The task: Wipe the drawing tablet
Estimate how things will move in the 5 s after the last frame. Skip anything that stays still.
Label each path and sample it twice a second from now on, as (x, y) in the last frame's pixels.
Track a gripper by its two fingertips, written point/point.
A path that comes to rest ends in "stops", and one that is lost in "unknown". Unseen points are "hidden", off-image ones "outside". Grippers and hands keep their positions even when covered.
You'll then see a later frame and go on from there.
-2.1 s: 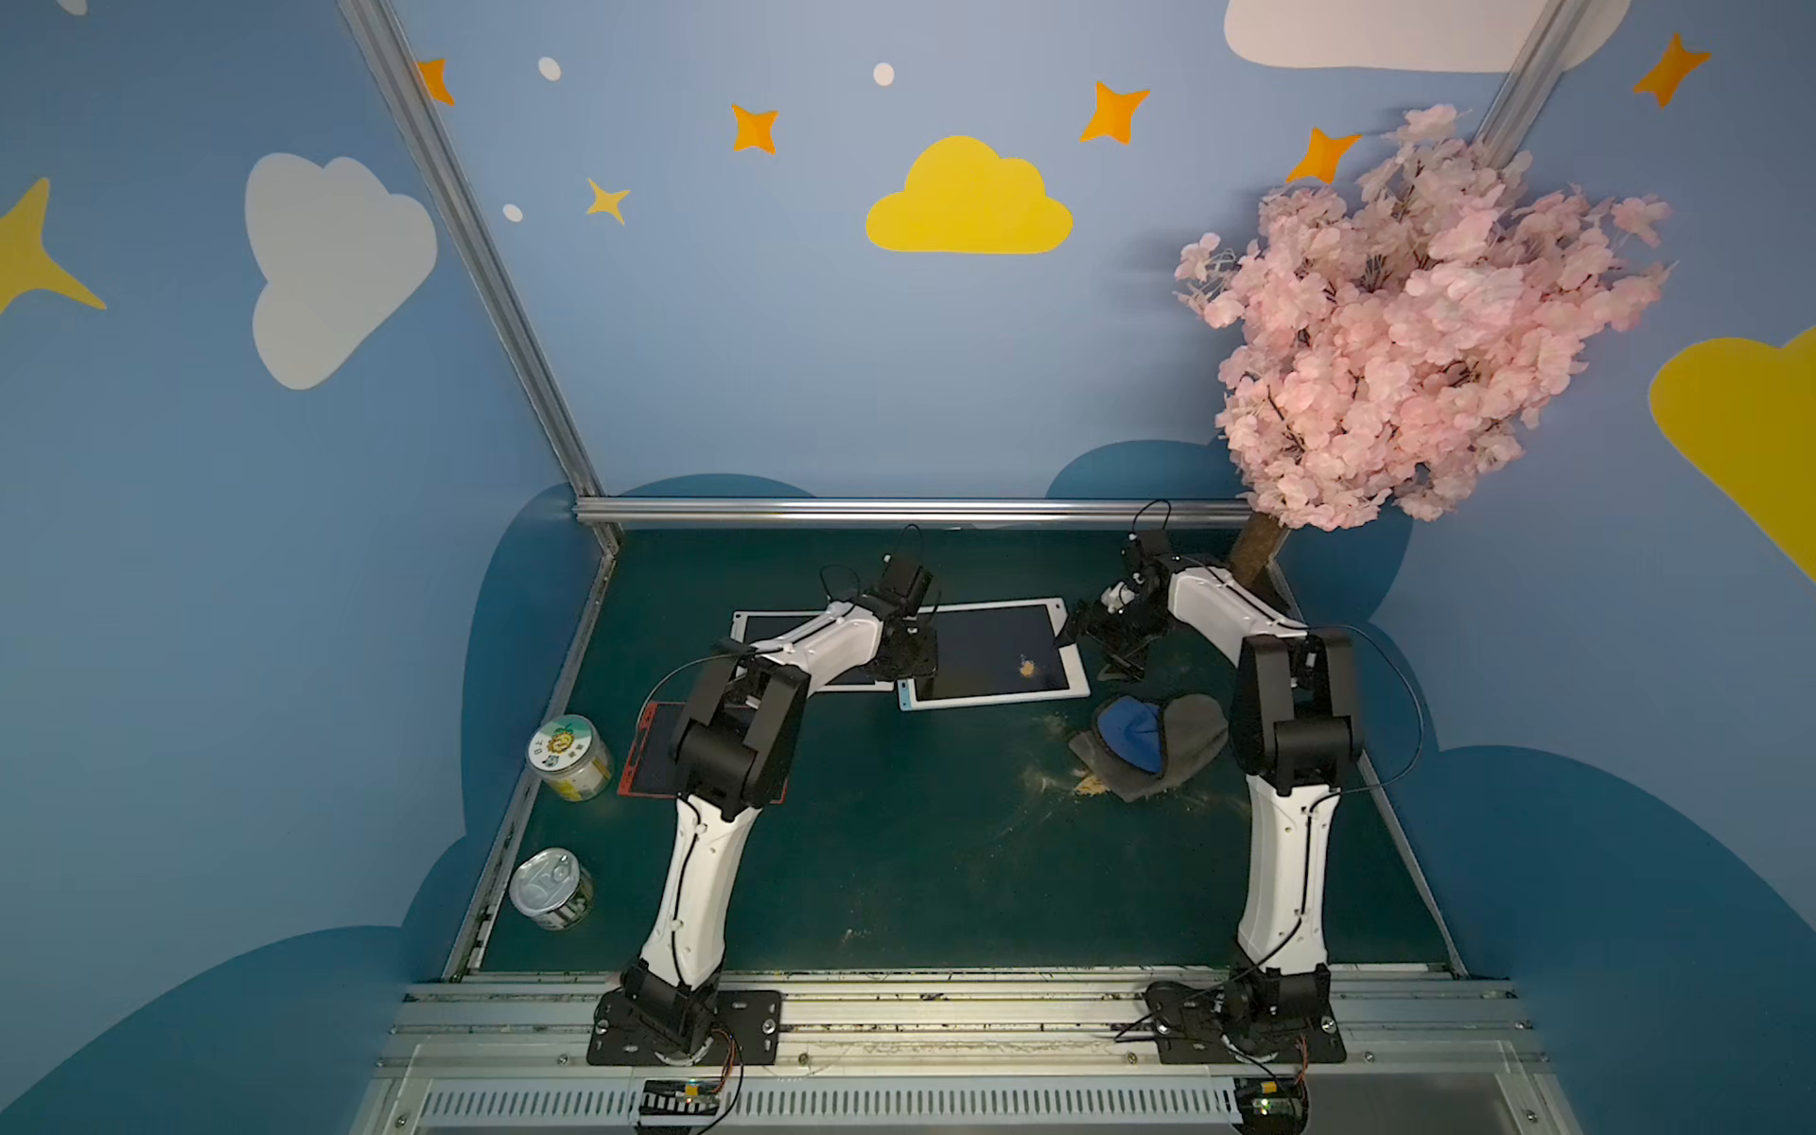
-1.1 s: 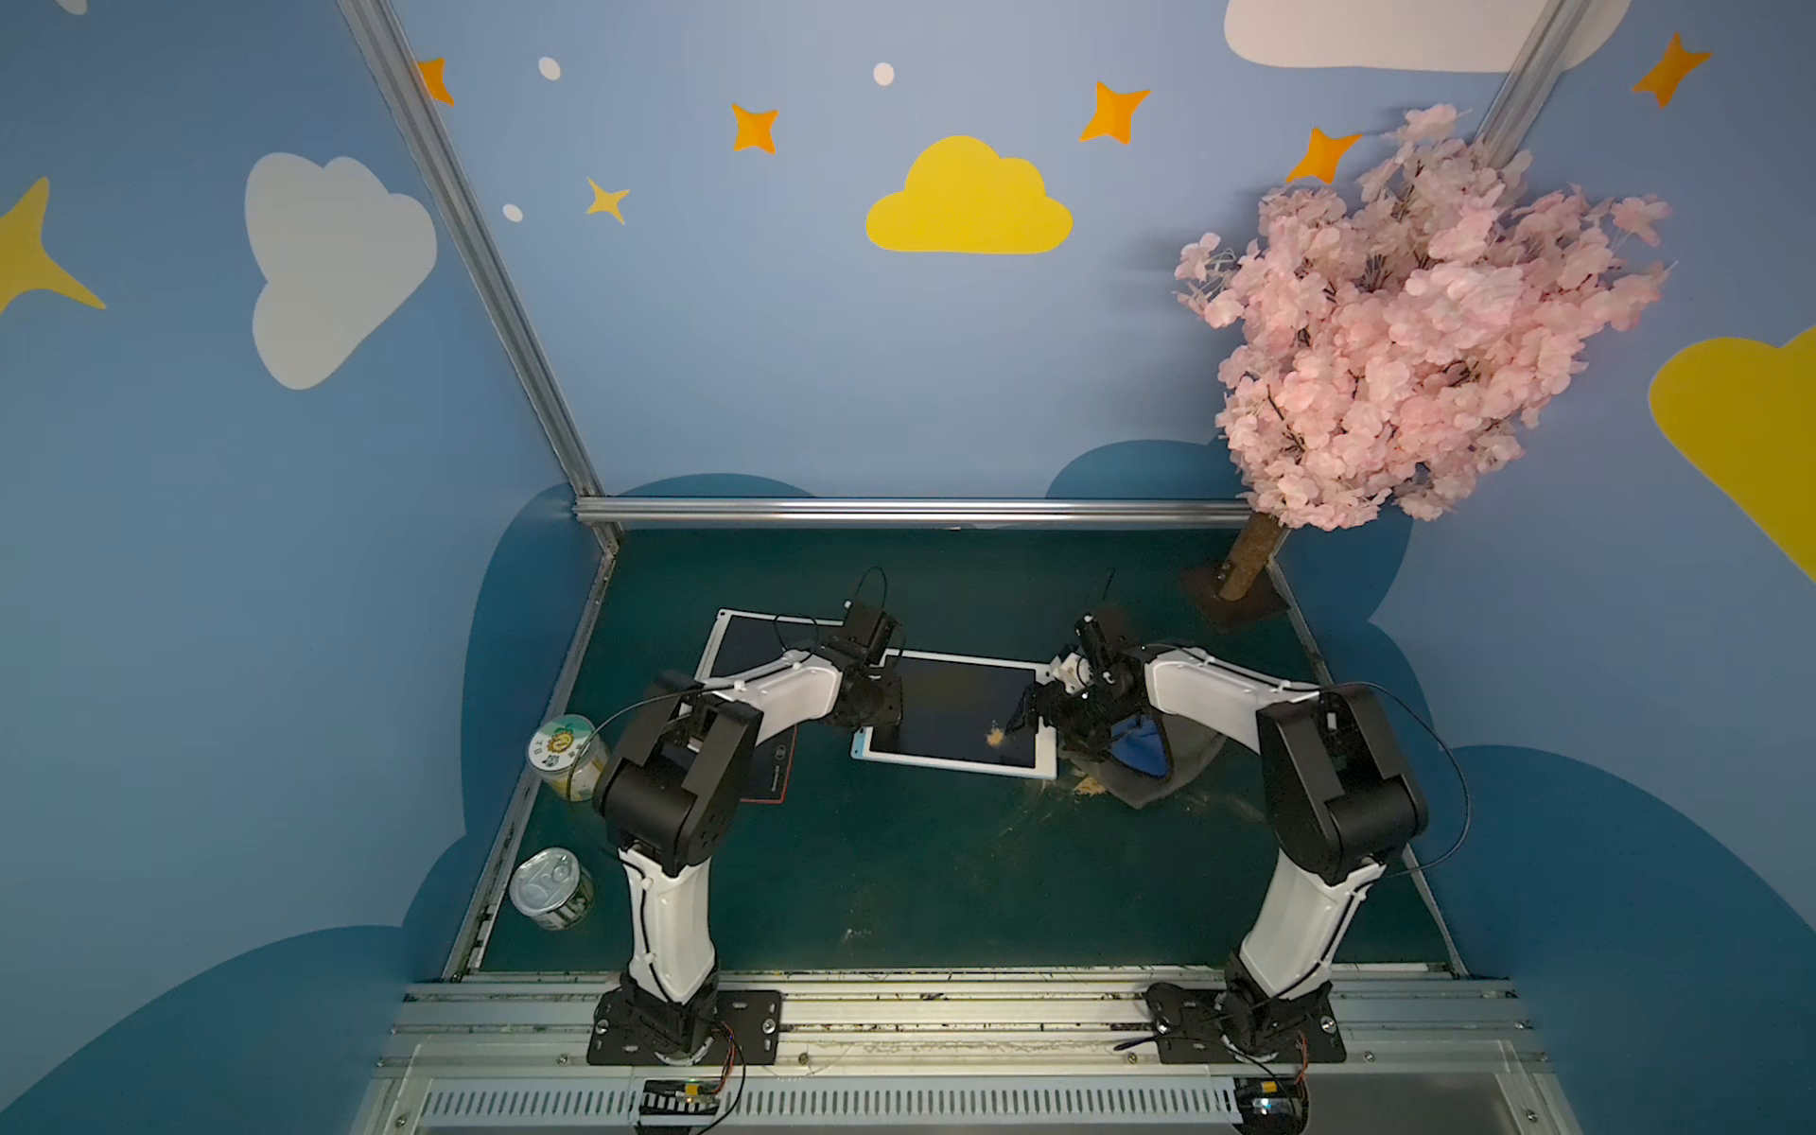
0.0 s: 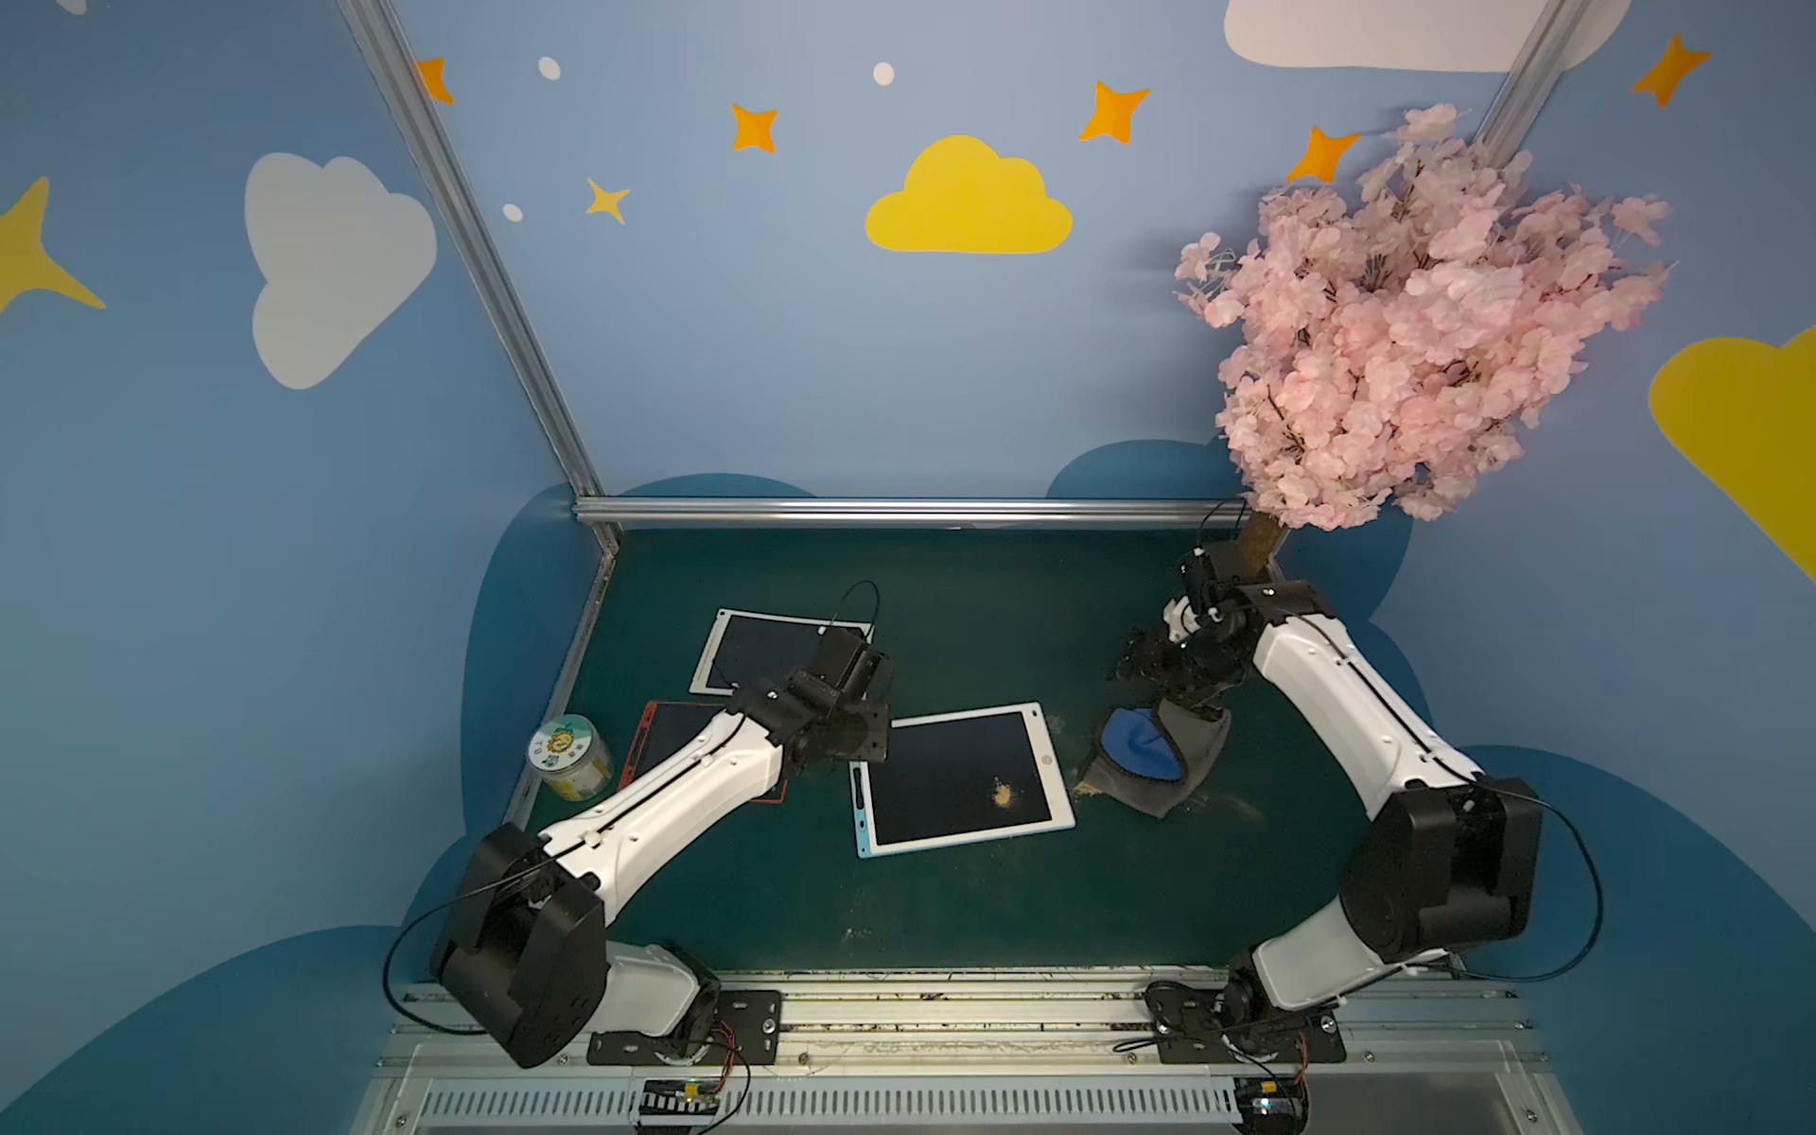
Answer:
blue and grey cloth: (1152, 752) (1171, 725) (1189, 699) (1198, 676) (1173, 667) (1146, 665) (1135, 670) (1134, 671) (1132, 672) (1131, 658) (1116, 627)
left gripper: (885, 752)/(868, 760) (910, 726)/(897, 735) (937, 701)/(928, 711) (958, 679)/(953, 690) (955, 670)/(950, 681) (953, 664)/(948, 675) (952, 664)/(946, 675) (942, 667)/(936, 678) stops
right gripper: (1112, 675)/(1163, 704) (1147, 651)/(1183, 673) (1172, 635)/(1194, 649) (1188, 620)/(1200, 628) (1171, 610)/(1182, 620) (1144, 610)/(1165, 624) (1104, 626)/(1146, 638) (1074, 644)/(1121, 651) (1060, 659)/(1100, 663) (1085, 640)/(1111, 642) (1121, 592)/(1134, 595)

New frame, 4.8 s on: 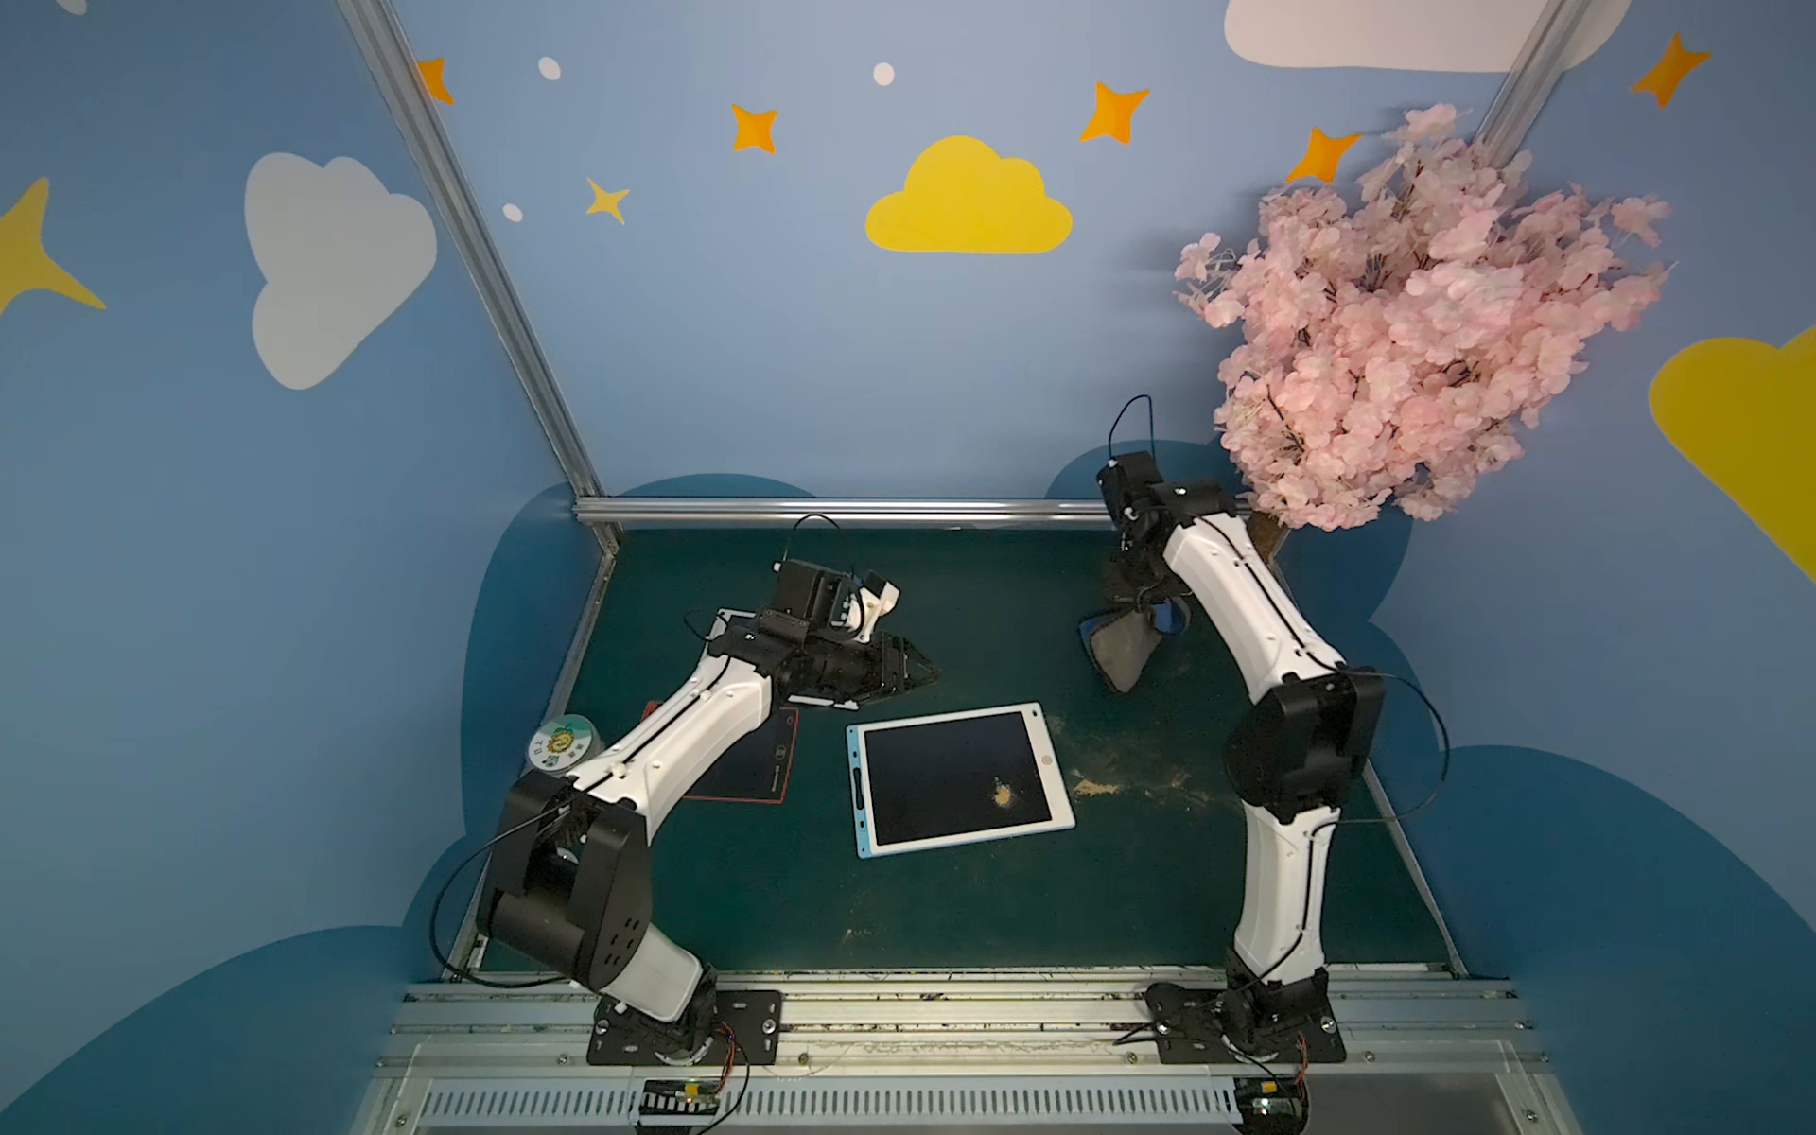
blue and grey cloth: (1129, 636) (1095, 615) (1087, 605) (1062, 612) (1083, 618) (1112, 625) (1108, 626) (1105, 624) (1102, 624) (1077, 626) (1038, 622)
right gripper: (1121, 604)/(1135, 604) (1121, 574)/(1133, 580) (1098, 547)/(1111, 559) (1045, 553)/(1061, 568) (1089, 587)/(1108, 598) (1090, 597)/(1124, 609) (1049, 602)/(1095, 612) (1009, 620)/(1048, 626) (1019, 624)/(1049, 629) (1018, 609)/(1042, 618) (1036, 585)/(1050, 596)

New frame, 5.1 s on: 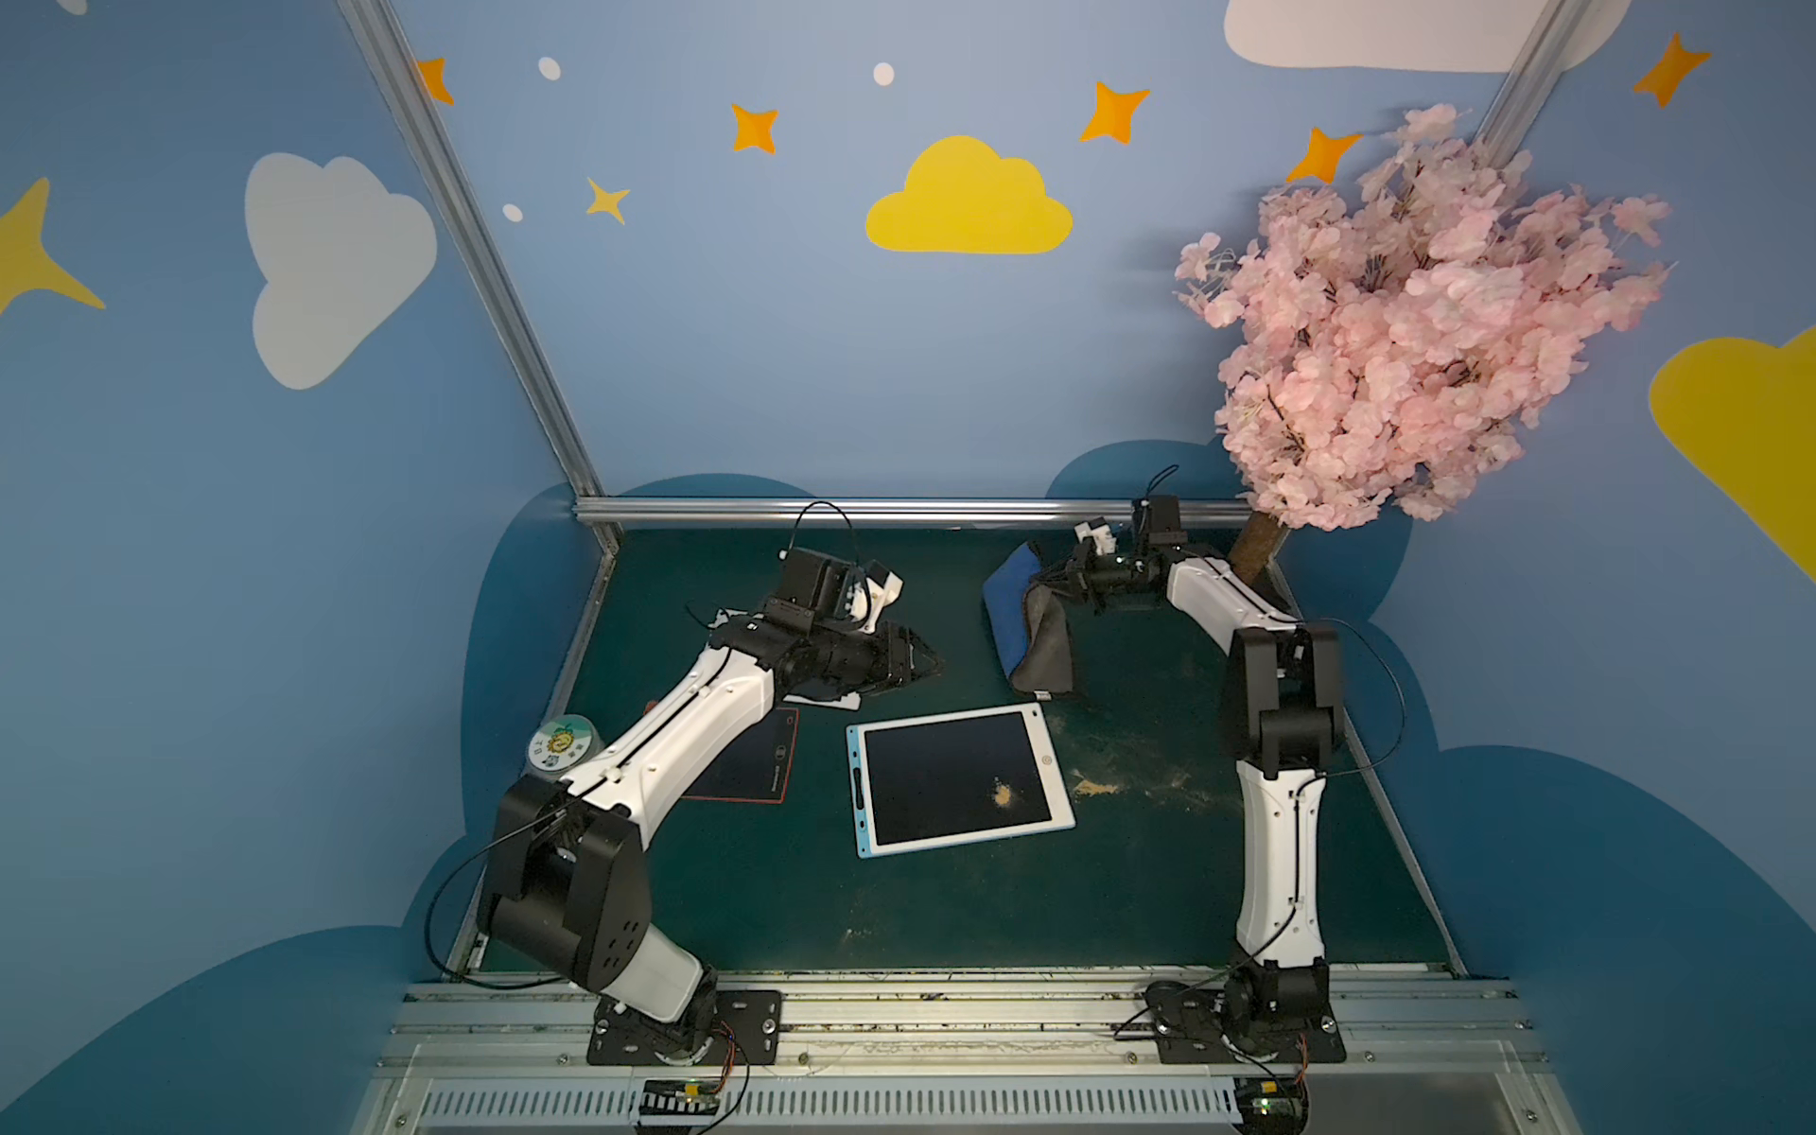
blue and grey cloth: (1027, 621) (1036, 631) (1060, 638) (1073, 644) stops
left gripper: (939, 661)/(934, 672) (957, 662)/(951, 673) (964, 646)/(958, 657) (943, 627)/(938, 638) (939, 626)/(933, 638) (936, 624)/(930, 636) stops
right gripper: (1041, 579)/(1053, 590) (1061, 599)/(1076, 613) (1083, 615)/(1107, 630) (1081, 629)/(1123, 645) (1065, 629)/(1119, 639) (1056, 606)/(1112, 614) (1045, 606)/(1101, 610) (1051, 615)/(1104, 622) (1066, 587)/(1116, 630) (1051, 622)/(1085, 673) (1070, 628)/(1100, 674)

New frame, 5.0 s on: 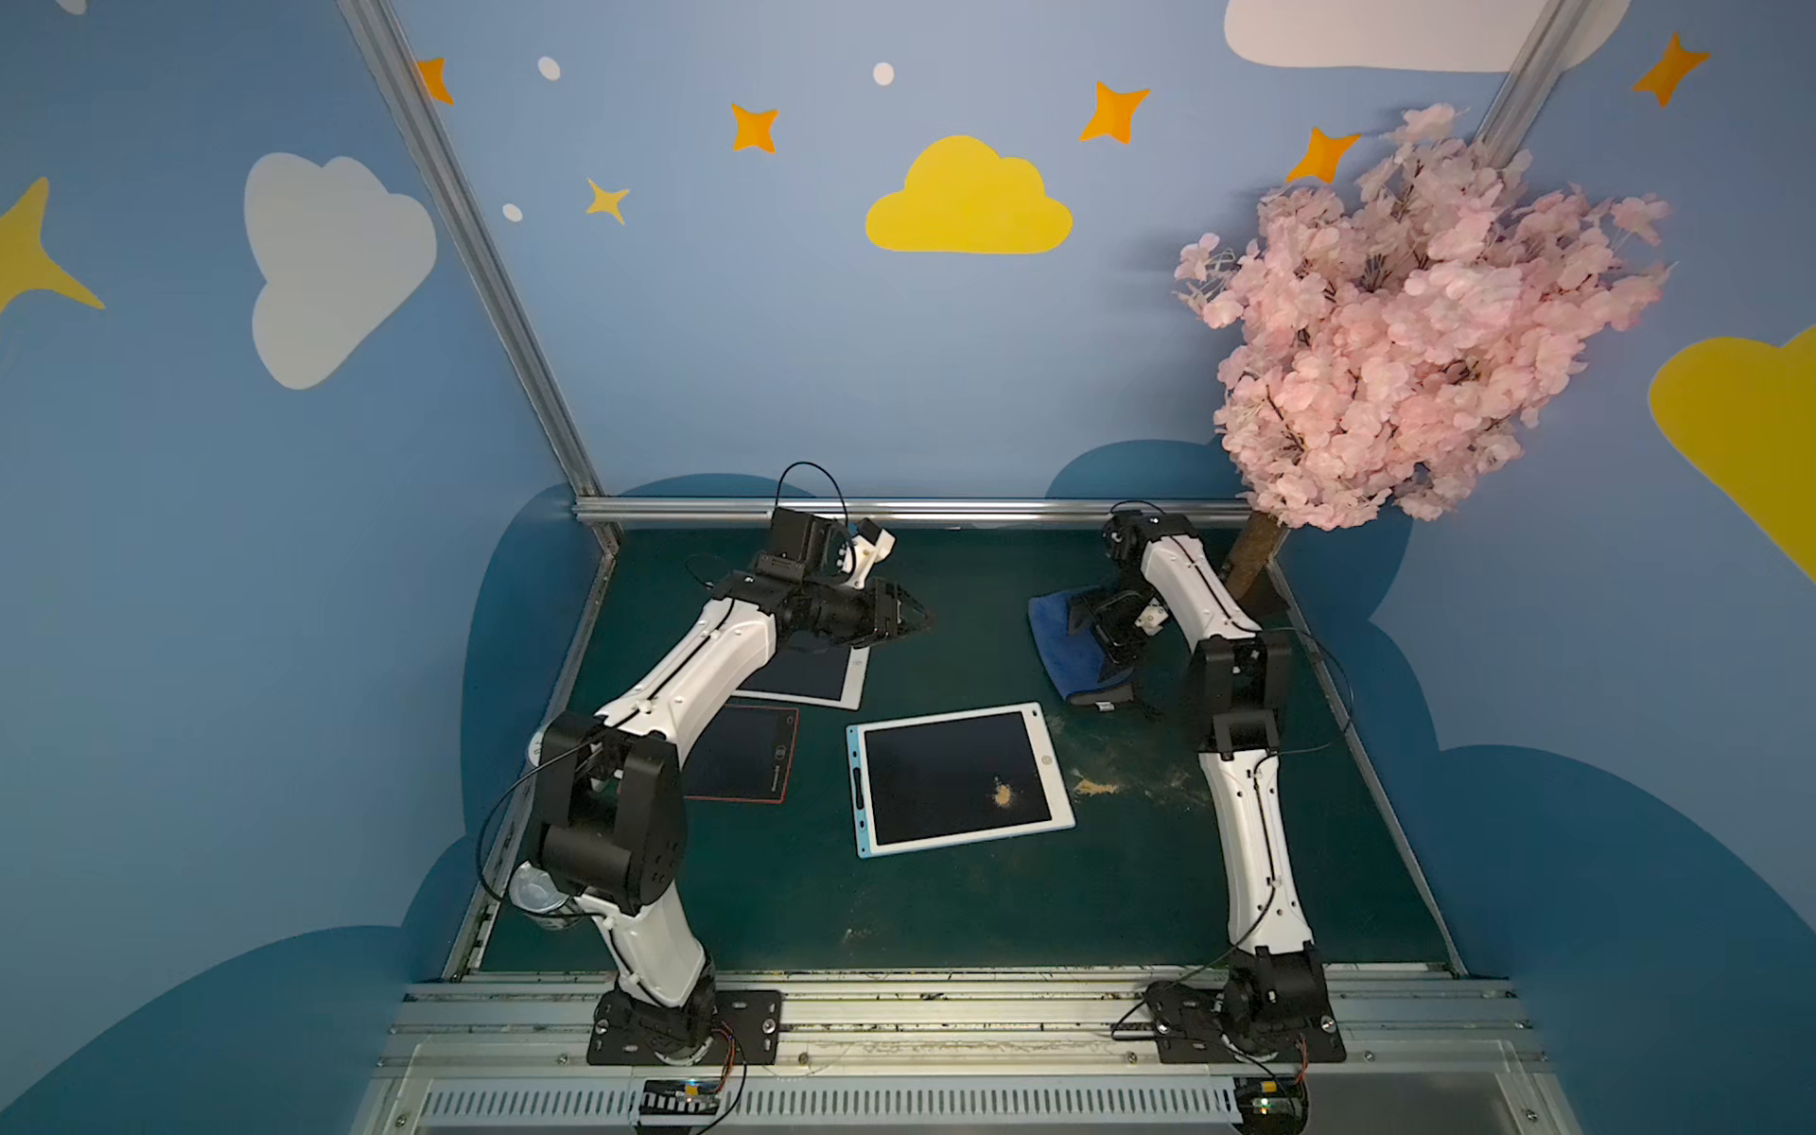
blue and grey cloth: (1081, 647) (1079, 642) (1144, 613) (1124, 638) (1047, 678) (1030, 687) (1009, 713) (994, 747) (970, 780) (943, 810) (956, 807)
left gripper: (928, 613)/(922, 624) (921, 608)/(915, 620) (925, 607)/(919, 619) (922, 658)/(917, 670) (860, 769)/(848, 775) (866, 791)/(855, 797) stops
right gripper: (1070, 627)/(1101, 675) (1077, 639)/(1094, 659) (1132, 604)/(1146, 610) (1112, 633)/(1126, 638) (1047, 687)/(1061, 690) (1031, 693)/(1045, 696) (1010, 716)/(1024, 719) (990, 746)/(1004, 749) (962, 781)/(976, 781) (932, 816)/(946, 813) (953, 810)/(968, 807)

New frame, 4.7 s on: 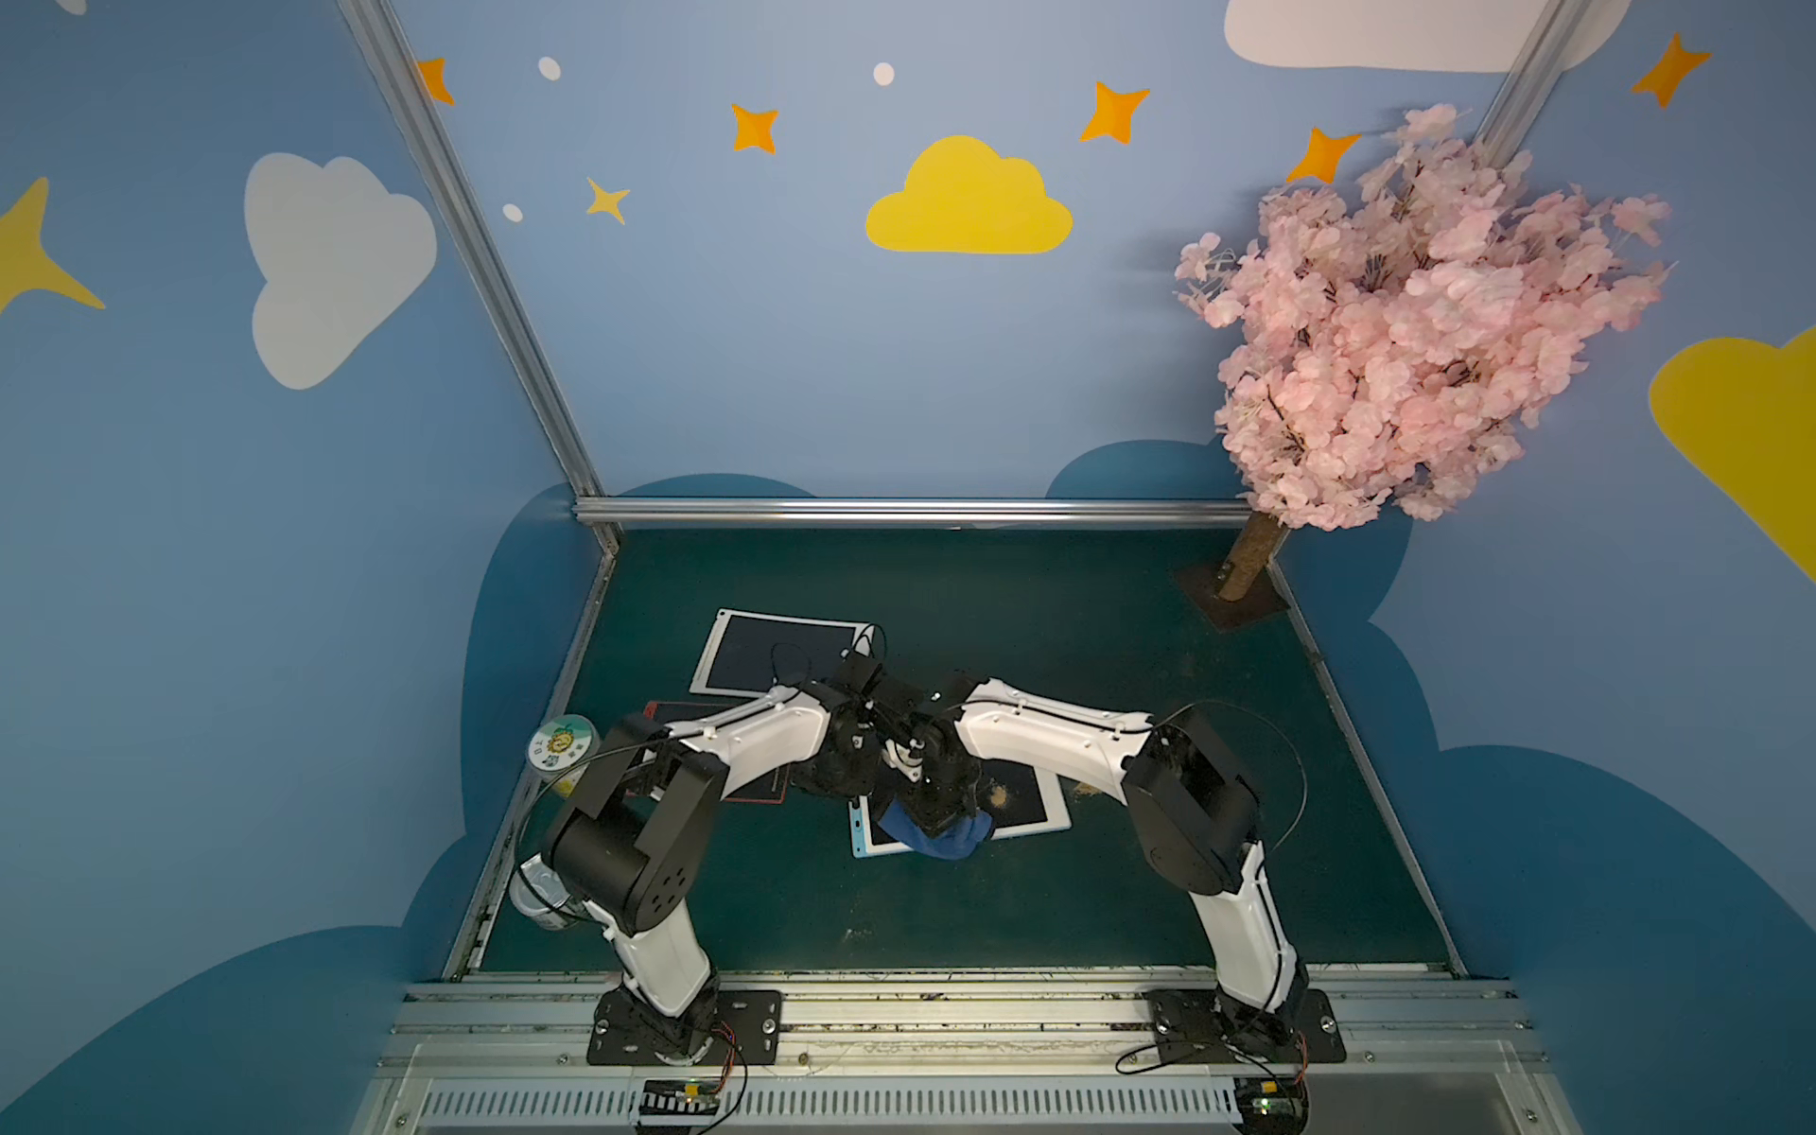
blue and grey cloth: (936, 814) (970, 801) (1005, 786) (1041, 770) (1079, 759) (1112, 721) (1145, 683) (1170, 662) (1161, 695) stops
right gripper: (928, 820)/(942, 817) (970, 803)/(985, 801) (1010, 787)/(1024, 784) (1044, 773)/(1058, 770) (1078, 760)/(1092, 758) (1104, 716)/(1121, 716) (1131, 671)/(1149, 675) (1140, 645)/(1170, 652) (1081, 707)/(1146, 721) (1030, 749)/(1093, 755) (1016, 760)/(1073, 772)

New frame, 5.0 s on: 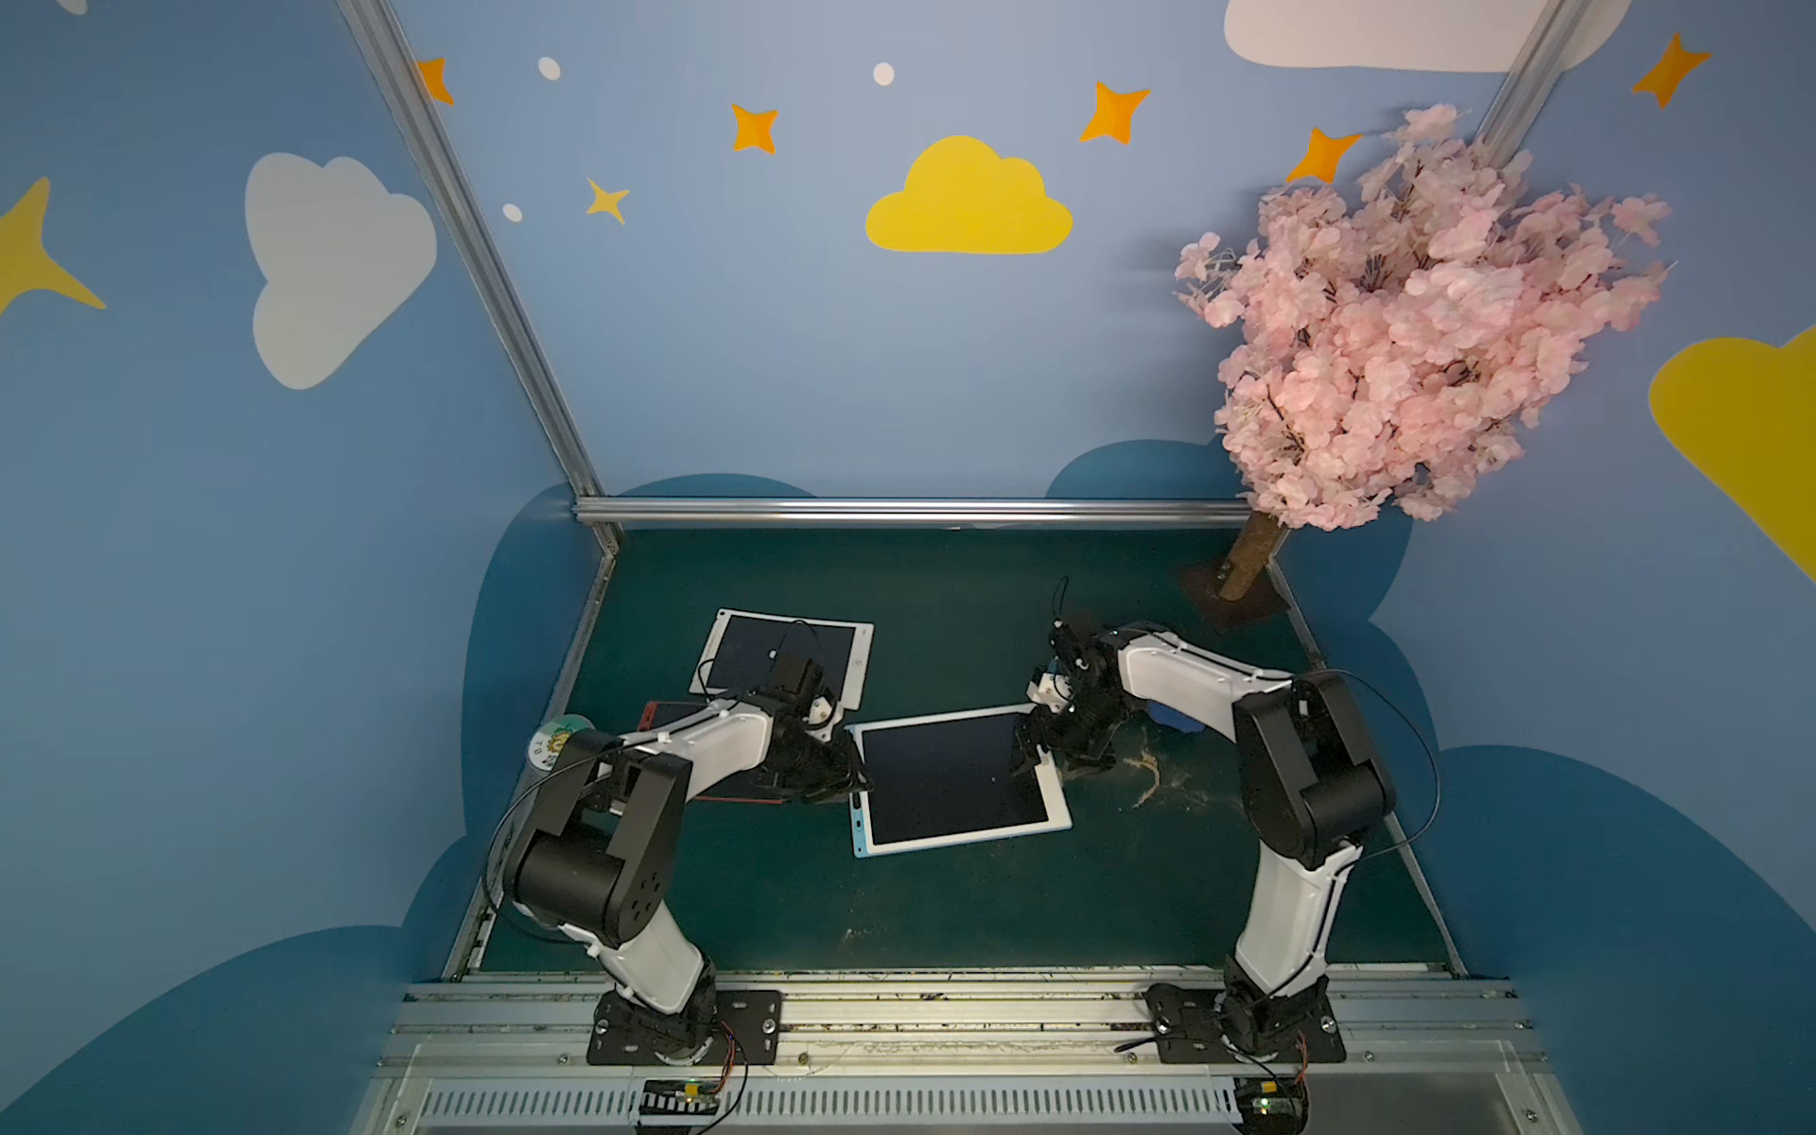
right gripper: (1016, 760)/(1073, 772) (1016, 746)/(1071, 753) (1016, 732)/(1070, 735) (1011, 726)/(1063, 737) (1007, 719)/(1057, 739) (1001, 702)/(1049, 725) (1008, 702)/(1056, 727) (1016, 704)/(1062, 724) stops

